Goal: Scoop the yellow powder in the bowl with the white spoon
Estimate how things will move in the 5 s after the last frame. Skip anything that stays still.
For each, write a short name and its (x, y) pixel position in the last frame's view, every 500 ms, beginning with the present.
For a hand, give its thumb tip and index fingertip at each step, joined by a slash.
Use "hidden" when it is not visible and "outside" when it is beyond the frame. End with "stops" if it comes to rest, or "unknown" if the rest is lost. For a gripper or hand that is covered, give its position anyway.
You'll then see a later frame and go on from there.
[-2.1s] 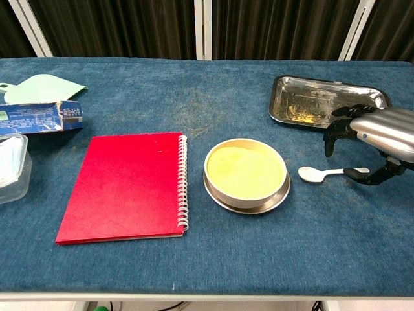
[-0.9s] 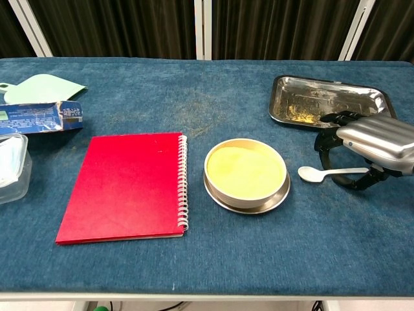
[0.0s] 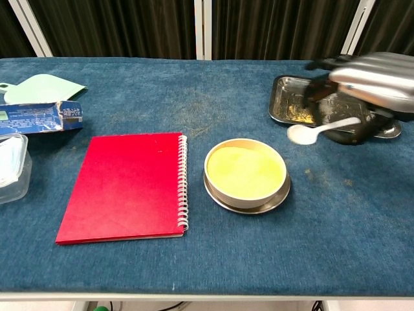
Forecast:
white plastic spoon: (322, 130) (258, 145) (239, 161) (242, 165) (242, 165) (246, 158) (255, 138) (262, 127) (250, 133) (256, 141) (261, 124)
five-fingered robot hand: (325, 132)/(319, 124) (263, 148)/(257, 141) (248, 163)/(239, 154) (252, 167)/(238, 155) (251, 166)/(243, 158) (254, 157)/(248, 151) (263, 136)/(257, 132) (267, 126)/(259, 123) (255, 133)/(247, 129) (261, 138)/(254, 134) (268, 122)/(261, 117)

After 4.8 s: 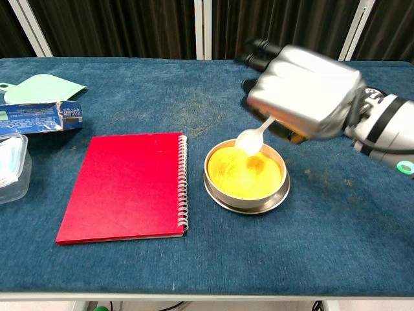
white plastic spoon: (263, 128) (259, 119) (252, 114) (246, 136) (250, 146) (261, 136) (261, 121) (243, 109) (234, 109) (241, 112) (250, 117)
five-fingered robot hand: (270, 126)/(265, 121) (265, 115)/(257, 113) (257, 113)/(249, 111) (251, 135)/(243, 133) (255, 144)/(248, 141) (268, 134)/(261, 129) (268, 119)/(261, 114) (249, 108)/(240, 105) (240, 109)/(231, 107) (246, 113)/(237, 110) (255, 117)/(246, 114)

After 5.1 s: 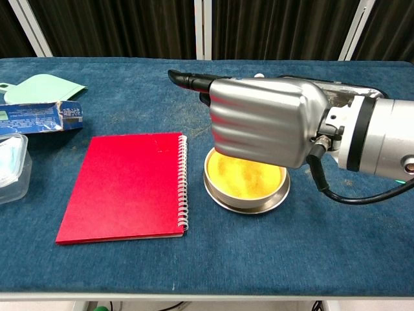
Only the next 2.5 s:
white plastic spoon: (251, 119) (264, 113) (308, 74) (323, 81) (309, 104) (316, 112)
five-fingered robot hand: (256, 118)/(248, 115) (270, 113)/(262, 110) (316, 75)/(310, 69) (335, 83)/(330, 75) (328, 104)/(321, 91) (351, 97)/(345, 65)

